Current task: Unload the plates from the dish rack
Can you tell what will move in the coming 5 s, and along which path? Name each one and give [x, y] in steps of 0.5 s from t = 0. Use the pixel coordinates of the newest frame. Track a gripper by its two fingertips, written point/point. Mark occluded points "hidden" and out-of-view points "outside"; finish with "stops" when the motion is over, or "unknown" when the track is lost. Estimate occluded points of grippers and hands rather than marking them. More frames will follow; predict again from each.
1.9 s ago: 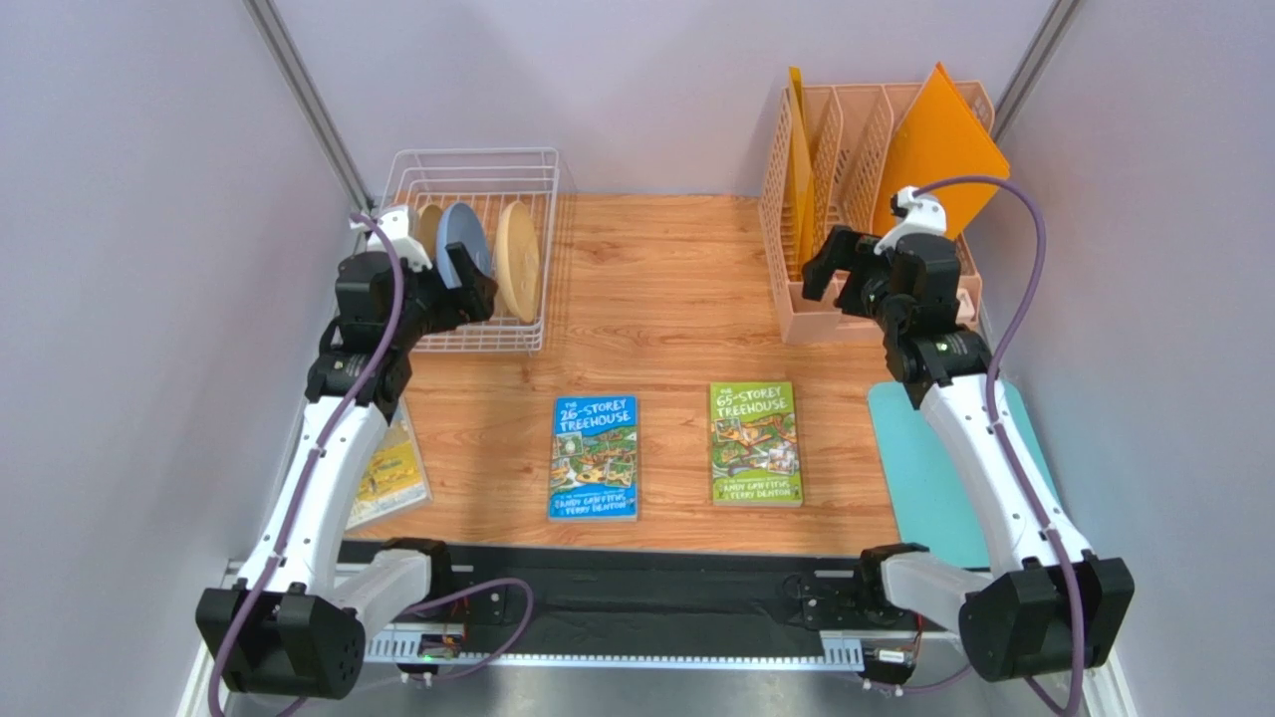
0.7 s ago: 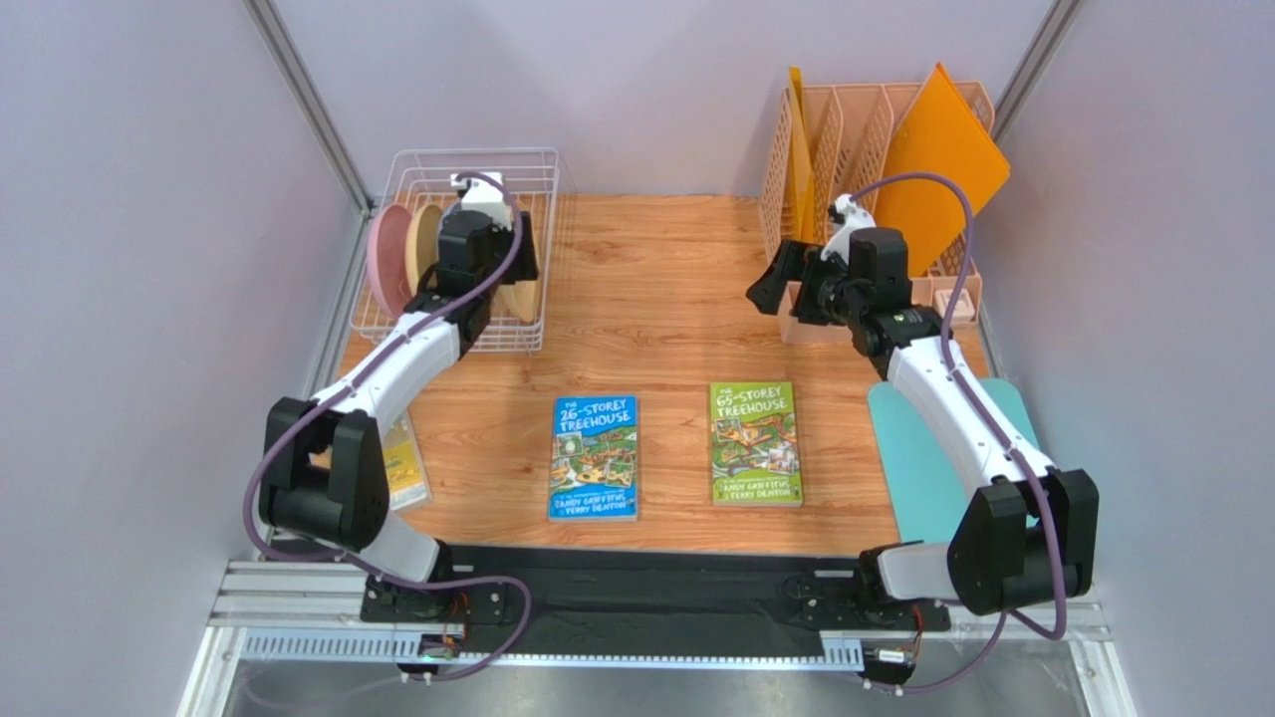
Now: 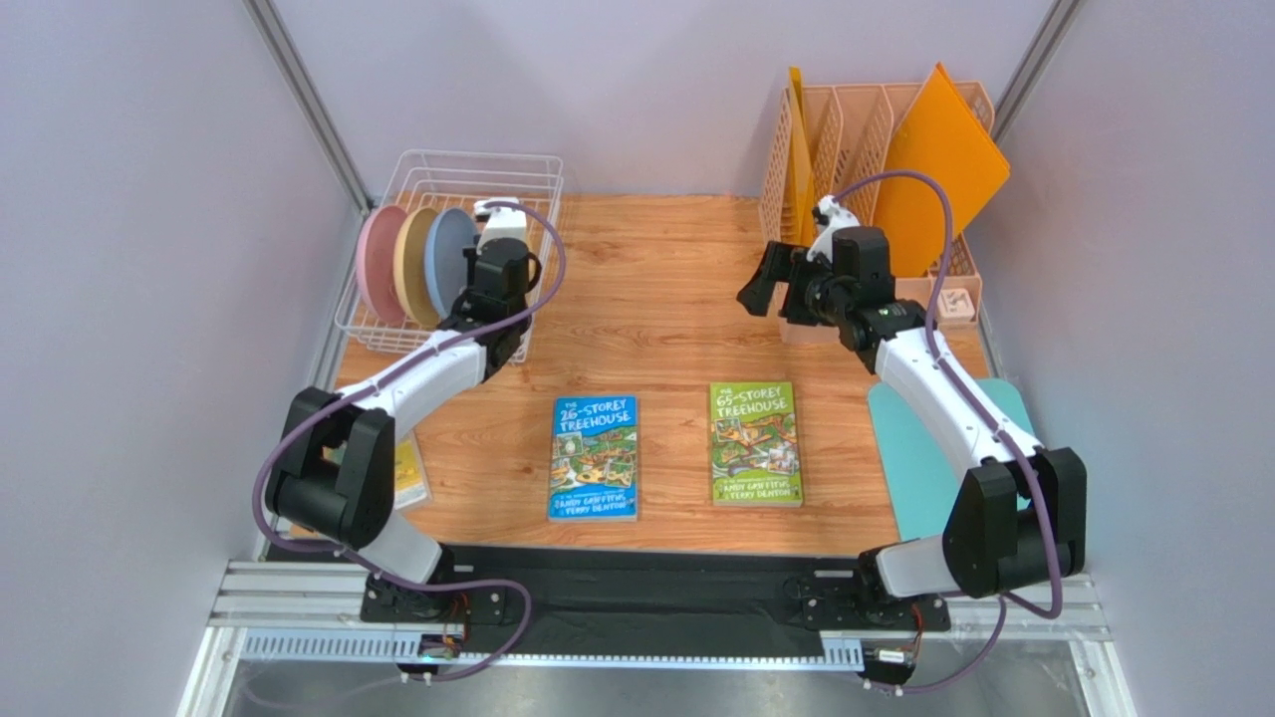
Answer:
yellow plate: [512, 269] [510, 266] [543, 224] [609, 255] [633, 290] [625, 300] [660, 283] [675, 287] stops
blue plate: [452, 265] [460, 271] [468, 276] [470, 277] [470, 277] [470, 277] [470, 277] [476, 275] stops
robot's left gripper: [484, 264]/[484, 264] [480, 258]/[480, 258] [476, 215]/[476, 215] [549, 230]/[549, 230] [578, 280]/[578, 280] [569, 291]/[569, 291] [531, 295]/[584, 293] [470, 312]/[526, 306] [449, 319]/[504, 310] [443, 289]/[483, 283] [447, 283]/[447, 283]
robot's right gripper: [739, 297]/[787, 303] [733, 296]/[783, 301] [731, 300]/[781, 304] [673, 304]/[715, 301] [652, 312]/[691, 310] [687, 303]/[688, 303] [716, 290]/[717, 290] [731, 279]/[733, 279] [717, 296]/[751, 303] [701, 306]/[741, 307] [708, 315]/[748, 315]

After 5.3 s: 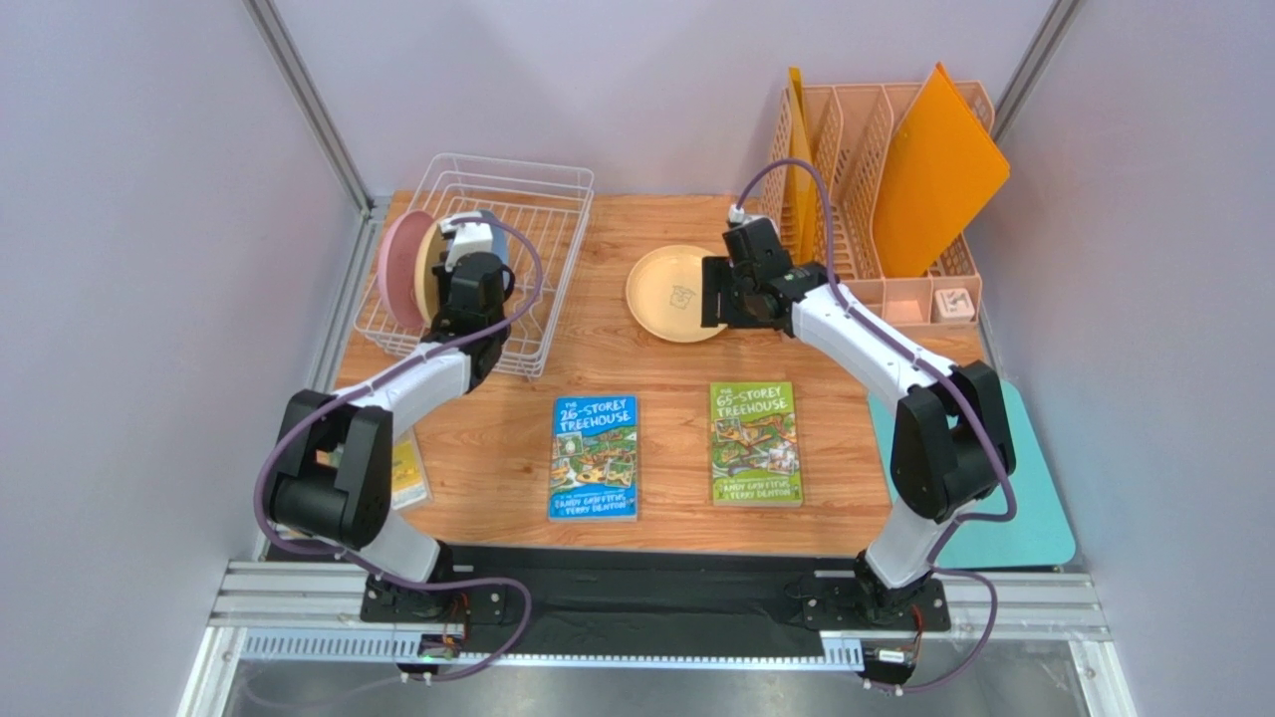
blue plate: [486, 267] [462, 230] [492, 229] [586, 273] [615, 296] [643, 258] [673, 240] [681, 270] [685, 285] stops
robot's left gripper: [445, 279]/[445, 279] [440, 239]/[440, 239] [458, 238]/[458, 238] [547, 292]/[547, 292] [562, 308]/[562, 308] [507, 297]/[561, 290] [438, 302]/[498, 297] [427, 299]/[487, 291] [424, 299]/[484, 289] [408, 302]/[467, 290] [384, 295]/[432, 282]
robot's right gripper: [708, 319]/[748, 319] [703, 333]/[743, 331] [693, 324]/[733, 322] [647, 309]/[681, 308] [666, 304]/[666, 304] [706, 265]/[706, 265] [732, 263]/[733, 264] [734, 283]/[735, 284] [730, 290]/[740, 294] [720, 291]/[750, 298] [689, 306]/[721, 305]

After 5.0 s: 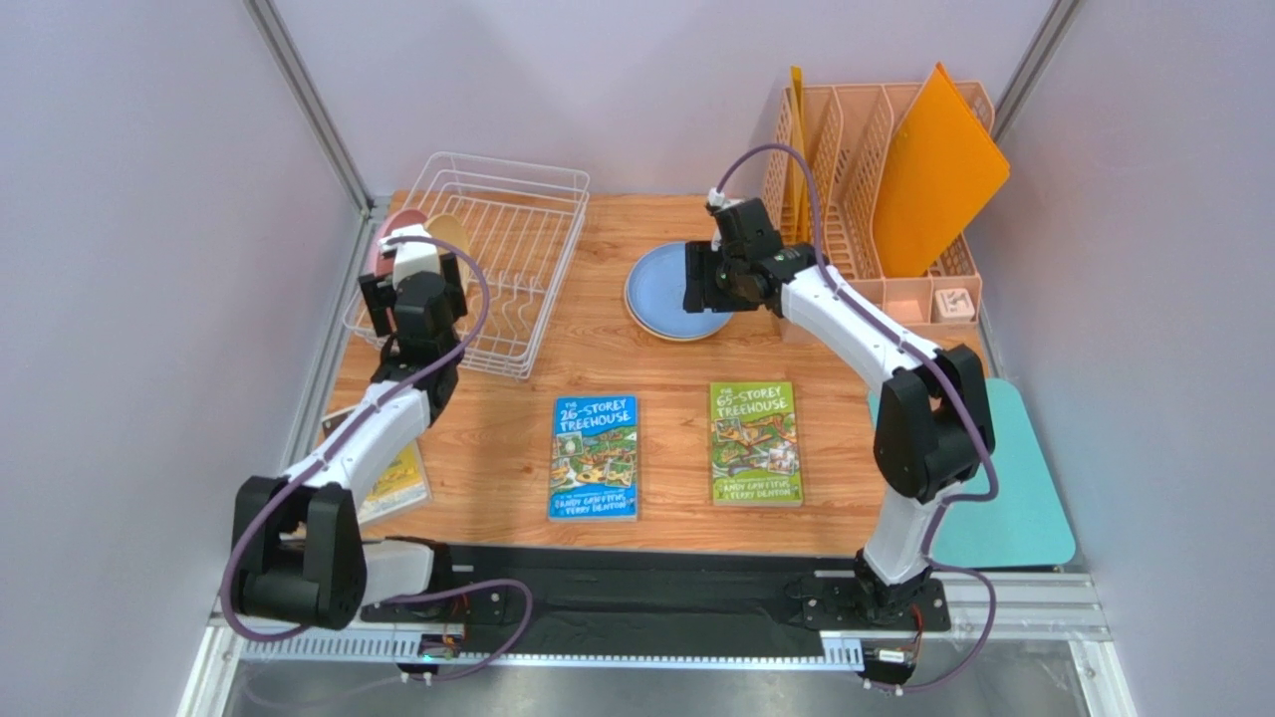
yellow plate: [442, 271] [442, 269] [442, 266] [441, 266] [437, 262] [433, 238] [491, 243] [602, 291] [613, 292] [674, 244] [683, 274]
robot's left gripper: [382, 296]/[432, 282] [391, 288]/[417, 281] [402, 281]/[402, 281] [402, 285]/[402, 285] [416, 281]/[416, 281] [395, 260]/[395, 260] [450, 238]/[450, 238] [555, 305]/[555, 305] [554, 310]/[565, 309] [475, 288]/[526, 286] [409, 286]/[471, 279]
robot's right gripper: [689, 305]/[721, 304] [699, 314]/[732, 312] [697, 322]/[729, 321] [698, 327]/[731, 326] [699, 331]/[731, 329] [701, 340]/[734, 339] [686, 312]/[718, 311] [658, 290]/[687, 290] [666, 300]/[667, 300] [723, 258]/[724, 258] [732, 284]/[735, 285]

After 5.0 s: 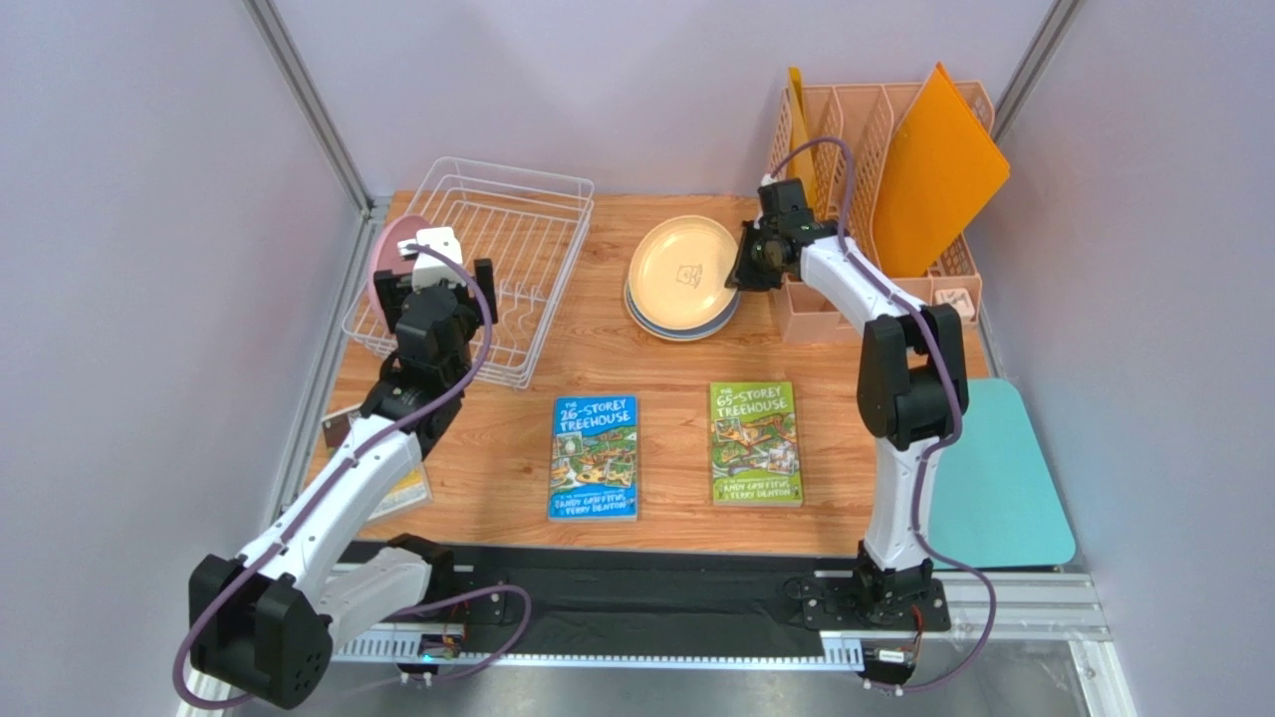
pink plate: [404, 273] [404, 273] [404, 273] [406, 271] [405, 266] [410, 258] [414, 249] [408, 246] [426, 221] [548, 261] [606, 287]
robot's left gripper: [409, 286]/[471, 279] [398, 284]/[460, 275] [357, 286]/[416, 271] [336, 281]/[375, 269] [352, 276]/[352, 276] [372, 280]/[372, 280] [375, 274]/[375, 274] [369, 274]/[369, 274] [375, 252]/[375, 252] [507, 287]/[507, 287] [547, 307]/[547, 307]
robot's right gripper: [732, 284]/[735, 285] [716, 291]/[741, 298] [728, 296]/[760, 298] [724, 299]/[756, 300] [719, 300]/[751, 300] [718, 301]/[749, 302] [717, 305]/[749, 306] [718, 304]/[750, 304] [718, 302]/[751, 302] [667, 299]/[696, 297] [655, 307]/[662, 307]

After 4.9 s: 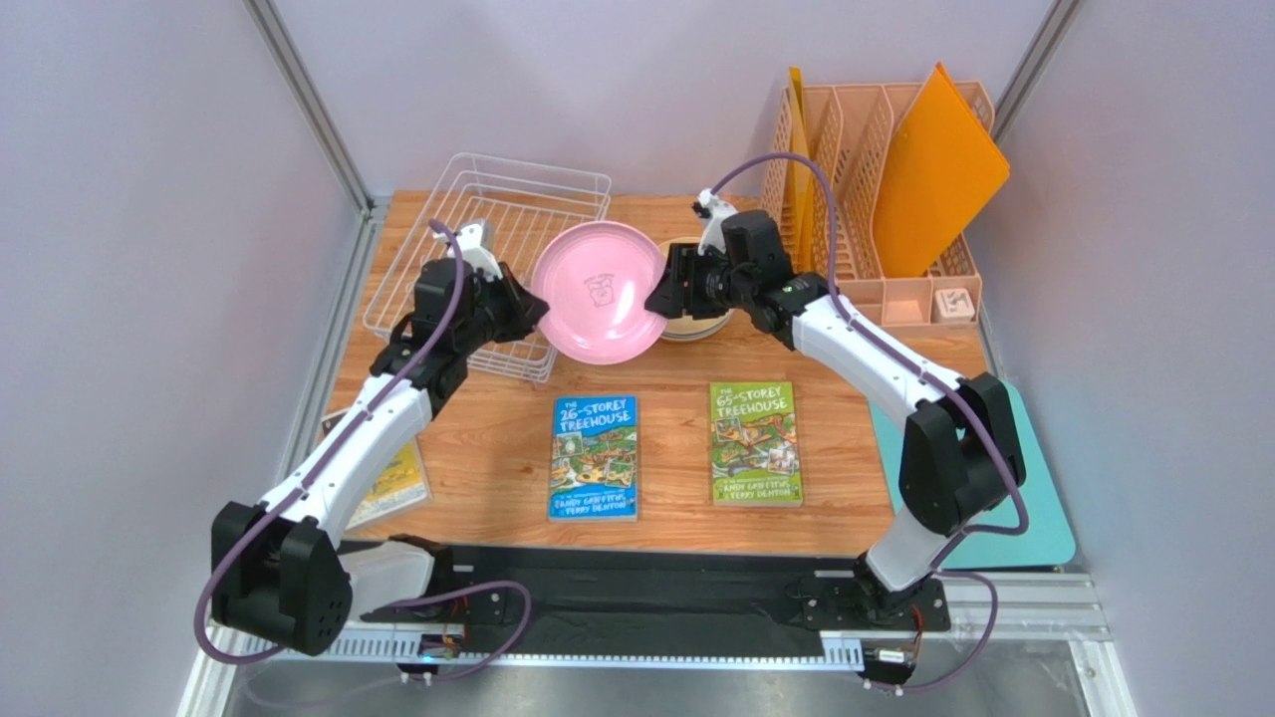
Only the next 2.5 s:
pink plate: [600, 293] [627, 269] [683, 260] [684, 277] stops
robot's left gripper: [546, 305]/[546, 305] [522, 306]/[563, 300] [481, 312]/[532, 309] [472, 308]/[527, 305] [475, 313]/[528, 310] [468, 323]/[523, 323]
robot's right gripper: [649, 304]/[672, 302] [686, 283]/[687, 283] [736, 273]/[738, 273] [724, 279]/[737, 282] [732, 291]/[761, 291] [781, 361]/[810, 359]

